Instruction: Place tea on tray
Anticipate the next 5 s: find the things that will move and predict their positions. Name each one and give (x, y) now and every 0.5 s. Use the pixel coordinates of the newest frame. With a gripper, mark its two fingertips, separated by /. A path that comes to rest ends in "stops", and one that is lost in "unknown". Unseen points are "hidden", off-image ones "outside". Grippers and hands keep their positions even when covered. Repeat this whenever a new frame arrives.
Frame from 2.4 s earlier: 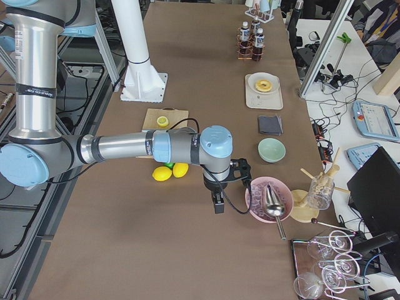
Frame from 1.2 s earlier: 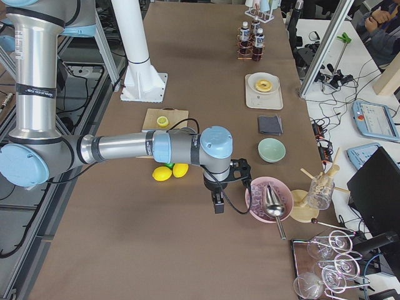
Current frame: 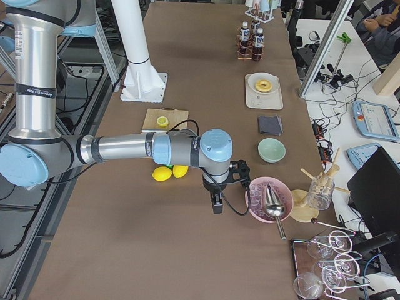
tea bottle with white cap: (244, 39) (244, 39) (244, 39) (244, 39) (244, 39) (244, 39) (244, 39) (244, 38) (244, 38) (244, 38) (242, 28)
robot's left gripper: outside outside outside outside (234, 6)/(233, 12) (243, 15)/(242, 20) (243, 22)/(243, 27) (244, 24)/(244, 30) (244, 27)/(244, 29) (244, 24)/(245, 26) (246, 10)/(246, 12)

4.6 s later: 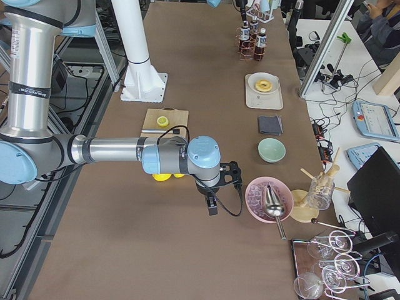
tea bottle with white cap: (244, 37) (241, 26) (233, 27) (218, 47) (211, 60) (204, 72) (202, 76) stops
robot's left gripper: (245, 23)/(245, 25) (246, 8)/(246, 10) (234, 10)/(235, 11) (218, 33)/(218, 35) (209, 52)/(209, 55) (203, 60)/(203, 63) (200, 64)/(201, 67) (200, 65)/(201, 68) (202, 61)/(202, 68) (207, 52)/(207, 60) (220, 33)/(218, 40)
robot's right gripper: (208, 188)/(213, 210) (208, 188)/(213, 211) (211, 182)/(216, 204) (219, 169)/(223, 190) (222, 159)/(227, 179) (221, 150)/(225, 169) (221, 149)/(225, 169) (221, 149)/(225, 168) (222, 145)/(226, 164) (227, 118)/(228, 136) (224, 84)/(222, 100)

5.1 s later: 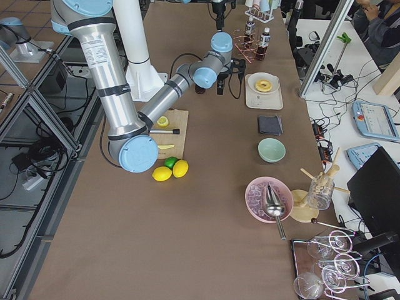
tea bottle with white cap: (200, 78) (200, 78) (200, 78) (200, 78) (200, 78) (200, 78) (200, 78) (208, 74) (226, 75) (247, 79) (254, 84)
robot's left gripper: (222, 30)/(220, 37) (228, 19)/(225, 26) (231, 13)/(228, 20) (232, 13)/(228, 20) (232, 13)/(228, 20) (230, 13)/(226, 20) (229, 14)/(226, 20) (230, 9)/(227, 16) outside/(224, 3) outside outside
robot's right gripper: (222, 78)/(220, 94) (213, 60)/(210, 73) (205, 58)/(204, 69) (204, 58)/(204, 67) (201, 60)/(201, 68) (199, 61)/(200, 69) (199, 64)/(200, 67) (207, 59)/(207, 63) (228, 60)/(229, 64) (254, 67)/(255, 70) (264, 73)/(265, 77)

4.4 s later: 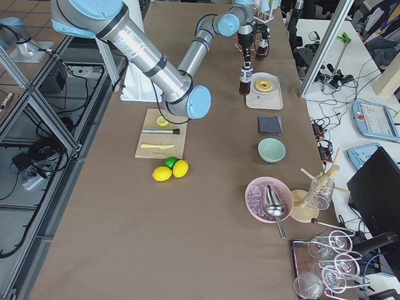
tea bottle with white cap: (246, 79) (253, 83) (260, 88) (265, 91) stops
robot's right gripper: (252, 66)/(253, 69) (263, 73)/(264, 76) (266, 76)/(267, 79) (266, 76)/(267, 80) (267, 69)/(270, 79) (259, 85)/(262, 97) (246, 117)/(252, 131) (238, 162)/(246, 181) (228, 185)/(235, 206) (225, 188)/(232, 210) (223, 189)/(229, 211)

